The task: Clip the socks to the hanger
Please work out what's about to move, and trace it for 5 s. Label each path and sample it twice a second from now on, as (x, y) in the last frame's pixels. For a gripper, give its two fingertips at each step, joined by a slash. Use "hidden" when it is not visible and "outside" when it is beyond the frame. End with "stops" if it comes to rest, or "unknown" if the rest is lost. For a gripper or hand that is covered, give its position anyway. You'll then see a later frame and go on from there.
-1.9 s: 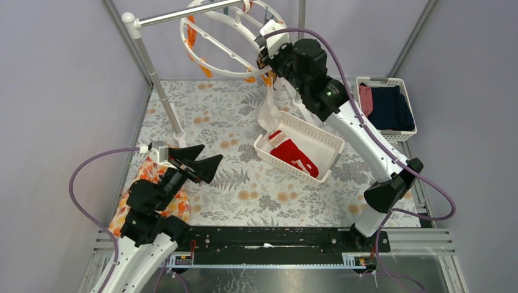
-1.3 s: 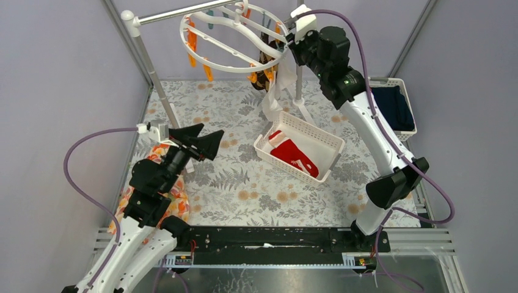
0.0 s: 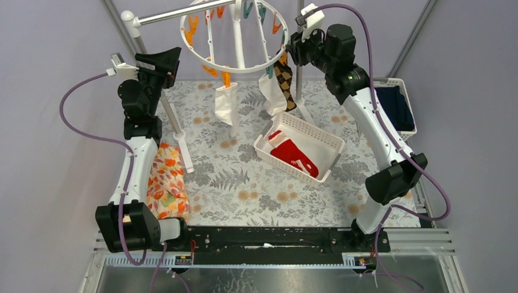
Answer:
white round clip hanger: (235, 32) (234, 32) (233, 33) (233, 33) (232, 34) (232, 35) (239, 33) (249, 31) stops
white sock: (227, 105) (221, 97) (225, 97) (231, 100) (241, 101) (254, 102) (267, 102) (280, 101) (280, 85) (295, 87) (282, 79)
white sock: (272, 94) (265, 97) (267, 96) (272, 94) hidden hidden hidden (293, 83) (286, 75) (290, 74) (286, 70)
brown argyle sock: (285, 83) (281, 84) (281, 84) (283, 84) (284, 78) (285, 69) (284, 62) (284, 56) (276, 53) (273, 55) (271, 50)
brown argyle sock: (282, 71) (281, 74) (281, 73) (281, 71) (282, 66) (282, 58) (282, 53) (282, 48) (271, 43) (255, 49) (259, 45)
robot's left gripper: (174, 59)/(175, 47) (182, 54)/(181, 47) (193, 55)/(193, 54) (204, 57)/(204, 56) (186, 70)/(198, 72) (169, 81)/(191, 82) (167, 84)/(189, 85) (170, 80)/(197, 86) (178, 62)/(205, 83) (192, 39)/(208, 62) (207, 41)/(213, 59)
robot's right gripper: (286, 46)/(293, 41) (286, 46)/(293, 41) (290, 43)/(298, 37) (281, 59)/(292, 50) (272, 80)/(279, 69) (258, 81)/(266, 86) (257, 61)/(258, 73) (282, 50)/(281, 54) (290, 39)/(288, 43) (296, 34)/(294, 39) (297, 32)/(295, 36)

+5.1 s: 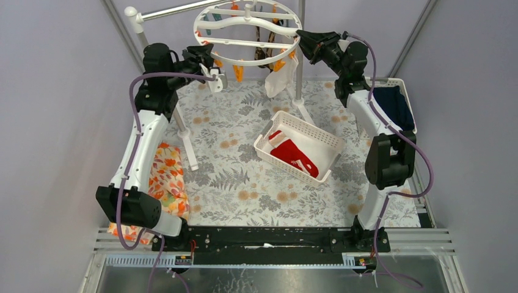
white sock: (278, 79) (281, 81) (289, 85) (291, 74) (285, 58) (289, 66) (295, 77) (286, 82) (277, 86) (275, 98) (277, 95)
white sock: (285, 69) (281, 68) (277, 67) (269, 56) (260, 45) (265, 52) (273, 62) (278, 67) (283, 72) (290, 69) (288, 72)
brown argyle sock: (270, 49) (267, 57) (263, 65) (252, 56) (240, 46) (246, 55) (257, 62) (263, 64) (268, 66) stops
brown argyle sock: (259, 45) (254, 53) (248, 60) (236, 54) (224, 51) (228, 60) (239, 59) (250, 60) (262, 61) (264, 62) (258, 61)
robot's left gripper: (211, 45)/(213, 52) (214, 45)/(215, 50) (216, 54)/(217, 59) (231, 60)/(232, 64) (252, 65)/(253, 69) (235, 59)/(243, 79) (198, 75)/(229, 98) (223, 126)/(245, 142) (225, 145)/(244, 155) stops
robot's right gripper: (298, 31)/(296, 36) (302, 26)/(296, 36) (303, 23)/(295, 41) (312, 22)/(306, 43) (322, 22)/(318, 42) (323, 30)/(323, 46) (323, 51)/(334, 54) (305, 84)/(321, 78) (298, 124)/(316, 119) (296, 128)/(314, 123) (291, 137)/(304, 134)

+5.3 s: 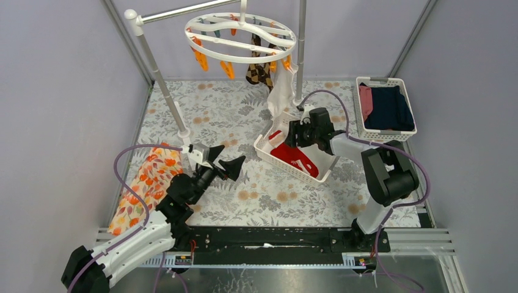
red sock with white cuff: (293, 154) (293, 154) (293, 154) (293, 155) (292, 155) (296, 150) (296, 141) (293, 140) (286, 143) (279, 146) (267, 162)
white sock: (279, 92) (288, 86) (290, 83) (293, 79) (292, 77) (293, 74) (293, 71) stops
white sock: (287, 74) (281, 71) (276, 68) (277, 65) (274, 62) (273, 59) (270, 57) stops
brown argyle sock: (266, 68) (266, 67) (262, 66) (262, 62) (258, 61) (258, 60) (254, 59) stops
brown argyle sock: (255, 61) (251, 60) (247, 59) (245, 59) (241, 59) (239, 61) (236, 61) (234, 64) stops
robot's left gripper: (225, 147)/(244, 156) (224, 146)/(244, 156) (233, 150)/(249, 160) (232, 150)/(248, 161) (232, 151)/(248, 162) (234, 153)/(248, 163) (239, 150)/(250, 156) (260, 138)/(262, 138) (269, 132)/(269, 131) (262, 127)/(262, 127) (265, 143)/(265, 143)
robot's right gripper: (285, 142)/(296, 140) (286, 146)/(287, 145) (291, 123)/(293, 123) (279, 143)/(292, 140) (277, 141)/(278, 141) (287, 131)/(287, 131) (298, 121)/(298, 121) (292, 124)/(292, 124) (287, 128)/(287, 128) (282, 144)/(293, 127) (278, 150)/(283, 127)

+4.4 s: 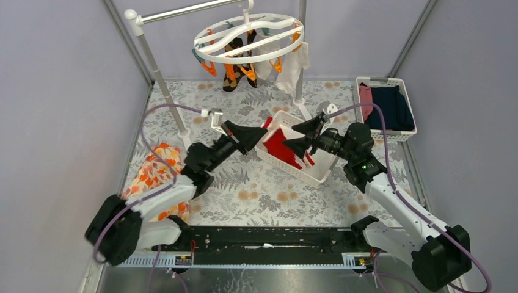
red sock with white cuff: (280, 144) (269, 160) (263, 171) (261, 170) (263, 165) (262, 167) (260, 171) (256, 155) (263, 146) (264, 140) (266, 133)
robot's left gripper: (265, 128)/(265, 128) (265, 137)/(265, 137) (265, 153)/(265, 153) (262, 149)/(264, 159) (247, 149)/(256, 174) (254, 148)/(258, 164) (259, 154)/(260, 158) (256, 138)/(256, 138) (266, 126)/(266, 126) (274, 116)/(274, 116) (270, 111)/(270, 111)
robot's right gripper: (282, 141)/(291, 127) (278, 148)/(285, 125) (269, 170)/(268, 146) (267, 156)/(267, 156) (271, 157)/(271, 157) (269, 157)/(269, 157) (269, 158)/(269, 158) (275, 143)/(284, 120) (307, 68)/(330, 60) (294, 58)/(313, 51) (287, 77)/(303, 62)

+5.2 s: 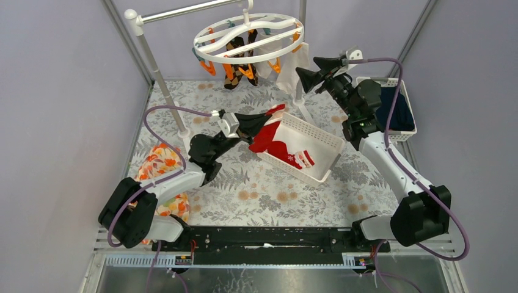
white sock: (292, 69) (292, 70) (290, 73) (291, 78) (292, 83) (288, 86) (285, 88) (282, 89) stops
white sock: (266, 57) (266, 57) (268, 57) (272, 60) (275, 64) (281, 69) (286, 73) stops
brown argyle sock: (250, 59) (250, 59) (251, 59) (256, 60) (262, 62) (266, 65) (268, 65) stops
brown argyle sock: (232, 63) (232, 63) (233, 63) (237, 61) (244, 59) (251, 59) (258, 59) (261, 59) stops
robot's left gripper: (269, 112)/(269, 112) (268, 114)/(268, 114) (267, 114)/(267, 114) (266, 114)/(266, 114) (265, 113)/(265, 113) (265, 113)/(265, 113) (264, 112)/(264, 112) (260, 112)/(260, 112) stops
robot's right gripper: (297, 68)/(314, 58) (295, 50)/(311, 44) (287, 51)/(297, 43) (289, 57)/(295, 50) (287, 60)/(290, 53) (291, 70)/(296, 53) (281, 81)/(285, 62) (270, 82)/(277, 62) (265, 82)/(271, 64) (268, 84)/(275, 63) (262, 83)/(271, 64)

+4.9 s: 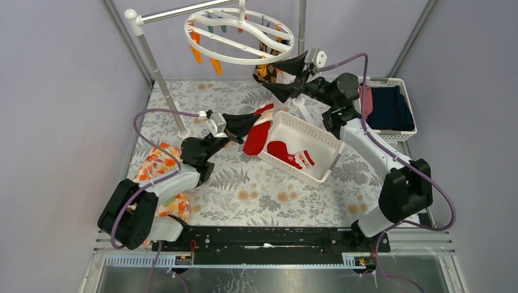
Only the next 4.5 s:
red sock with white cuff: (258, 130) (258, 130) (258, 130) (258, 132) (257, 131) (257, 122) (257, 114) (257, 110) (258, 110) (262, 106)
brown argyle sock: (262, 60) (259, 60) (257, 60) (256, 59) (259, 59) (259, 59) (256, 59) (249, 60) (257, 58) (250, 58)
orange floral cloth: (153, 190) (153, 190) (153, 190) (153, 190) (153, 190) (153, 190) (152, 191) (151, 195) (147, 204) (147, 205)
robot's left gripper: (258, 112)/(258, 112) (257, 111)/(257, 111) (256, 111)/(256, 111) (256, 112)/(256, 112) (256, 111)/(256, 111) (254, 108)/(254, 108) (253, 94)/(253, 94) (254, 86)/(254, 86) (255, 88)/(255, 88) (257, 83)/(257, 83)
robot's right gripper: (262, 84)/(271, 64) (260, 80)/(270, 63) (259, 77)/(269, 62) (260, 73)/(268, 60) (262, 66)/(268, 59) (262, 64)/(266, 58) (262, 61)/(266, 57) (263, 58)/(267, 56) stops

